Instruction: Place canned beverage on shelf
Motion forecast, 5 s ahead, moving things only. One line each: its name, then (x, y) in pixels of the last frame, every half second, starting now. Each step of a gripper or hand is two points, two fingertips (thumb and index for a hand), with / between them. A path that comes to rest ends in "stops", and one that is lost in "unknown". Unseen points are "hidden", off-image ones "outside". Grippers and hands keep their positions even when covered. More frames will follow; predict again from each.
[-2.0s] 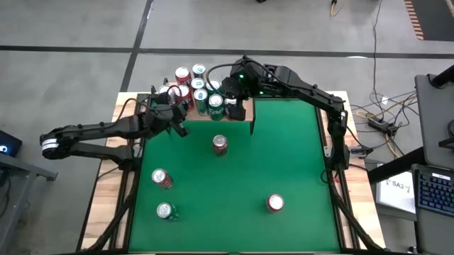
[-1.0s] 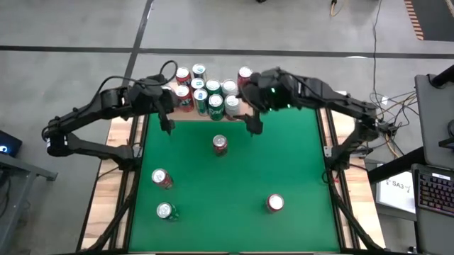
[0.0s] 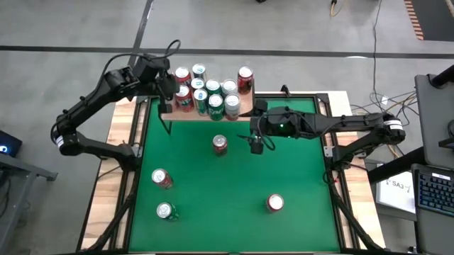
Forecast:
robot's left gripper: (180, 87)/(180, 87) (181, 87)/(181, 87) (184, 86)/(184, 86) (185, 89)/(185, 89) (186, 89)/(186, 89) (183, 85)/(183, 85) (182, 90)/(182, 90) (183, 88)/(183, 88) (182, 87)/(182, 87) (186, 93)/(186, 93) (191, 132)/(191, 132)

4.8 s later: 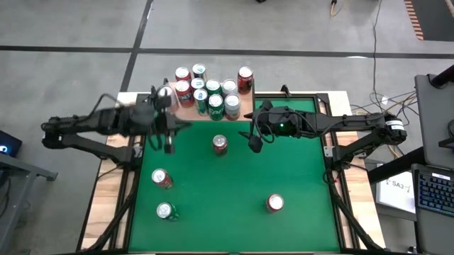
robot's left gripper: (192, 122)/(192, 122) (194, 142)/(194, 142) (191, 140)/(191, 140) (179, 134)/(179, 134) (174, 132)/(174, 132) stops
robot's right gripper: (237, 132)/(243, 118) (233, 121)/(239, 107) (212, 106)/(219, 91) (202, 99)/(208, 86) (202, 92)/(203, 91) (199, 93)/(200, 93) (198, 96)/(198, 95) (195, 99)/(195, 98) (191, 98)/(191, 98) (194, 99)/(194, 99) (201, 100)/(201, 99)

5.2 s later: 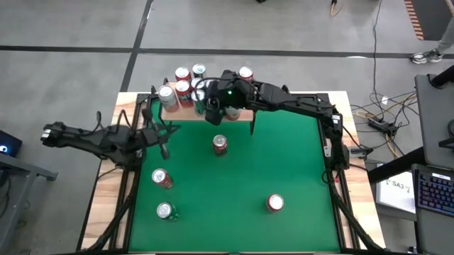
hand on the left: outside outside outside outside outside outside outside outside (28, 95)/(26, 100) (74, 154)/(72, 161) (89, 184)/(84, 191)
hand on the right: outside (409, 21)/(411, 27) (336, 24)/(339, 30) (245, 28)/(249, 33) (170, 35)/(175, 40) (106, 45)/(111, 49) (67, 50)/(73, 54) (66, 48)/(73, 53) (82, 73)/(88, 78) (106, 111)/(111, 117) outside
robot's left gripper: (181, 125)/(181, 125) (188, 99)/(188, 99) (195, 93)/(195, 93) (192, 94)/(192, 94) (193, 95)/(193, 95) (194, 98)/(194, 98) (188, 99)/(188, 99) (189, 110)/(189, 110) (191, 112)/(191, 112) (192, 97)/(192, 97) (194, 96)/(194, 96)
robot's right gripper: (205, 96)/(205, 96) (206, 93)/(206, 93) (204, 97)/(204, 97) (203, 96)/(203, 96) (203, 96)/(203, 96) (204, 93)/(204, 93) (200, 98)/(200, 98) (199, 108)/(199, 108) (200, 111)/(200, 111) (204, 108)/(204, 108) (201, 105)/(201, 104)

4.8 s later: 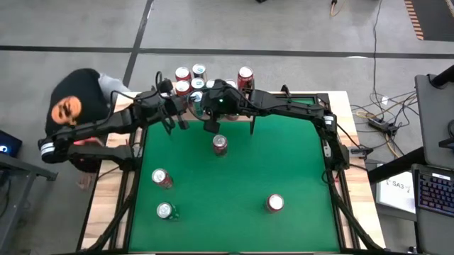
hand on the left: (89, 184)/(84, 191) outside outside outside outside outside outside outside outside (62, 130)/(60, 137) (56, 122)/(54, 130)
hand on the right: outside outside outside outside outside outside outside outside outside (58, 125)/(52, 132) (51, 119)/(44, 127)
robot's left gripper: (195, 97)/(195, 97) (194, 96)/(194, 96) (195, 97)/(195, 97) (196, 99)/(196, 99) (191, 96)/(191, 96) (190, 104)/(190, 104) (193, 104)/(193, 104) (192, 111)/(192, 111) (187, 115)/(187, 115) stops
robot's right gripper: (201, 106)/(201, 106) (201, 104)/(201, 103) (201, 103)/(201, 103) (202, 100)/(202, 100) (204, 100)/(204, 99) (211, 108)/(211, 107) (212, 109)/(212, 109) (217, 108)/(217, 108) (218, 96)/(218, 96) (216, 93)/(217, 92) (216, 96)/(216, 96)

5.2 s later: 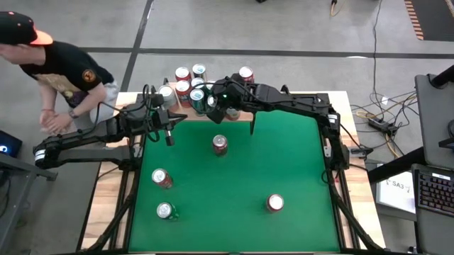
hand on the left: (54, 120)/(52, 128) (52, 115)/(48, 122) (58, 101)/(53, 108) (40, 49)/(36, 57) (20, 4)/(17, 10) outside outside outside outside outside outside
hand on the right: (50, 118)/(42, 127) (46, 118)/(38, 125) (48, 99)/(41, 107) (32, 46)/(25, 53) (14, 2)/(10, 7) outside outside outside outside outside outside
robot's left gripper: (187, 116)/(187, 116) (187, 115)/(187, 115) (187, 115)/(187, 115) (187, 115)/(187, 115) (187, 115)/(187, 115) (187, 115)/(187, 115) (187, 115)/(187, 115) (191, 132)/(191, 132) (195, 152)/(195, 152) (208, 158)/(208, 158) (210, 161)/(210, 161)
robot's right gripper: (215, 97)/(215, 97) (214, 94)/(214, 94) (235, 83)/(235, 83) (237, 85)/(237, 85) (245, 97)/(245, 97) (240, 99)/(240, 99) (239, 99)/(239, 99) (234, 131)/(234, 131) (236, 155)/(236, 155) (234, 162)/(234, 162) (232, 152)/(233, 152)

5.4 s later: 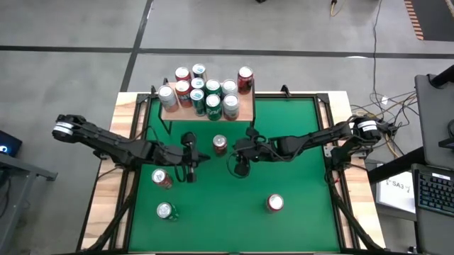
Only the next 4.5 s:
red soda can: (220, 145) (220, 145) (219, 145) (219, 145) (219, 145) (222, 142) (237, 125) (251, 107) (254, 92) (250, 89)
robot's left gripper: (211, 158)/(211, 158) (209, 155)/(209, 155) (209, 154)/(209, 154) (208, 154)/(208, 154) (208, 154)/(208, 154) (208, 154)/(208, 154) (207, 151)/(207, 151) (204, 145)/(204, 145) (184, 126)/(184, 126) (176, 122)/(176, 122)
robot's right gripper: (229, 153)/(231, 148) (222, 157)/(228, 141) (220, 152)/(228, 138) (216, 153)/(225, 139) (215, 150)/(223, 138) (215, 149)/(221, 139) (226, 139)/(233, 127) (248, 111)/(259, 103) (251, 91)/(262, 86) (241, 90)/(253, 84)

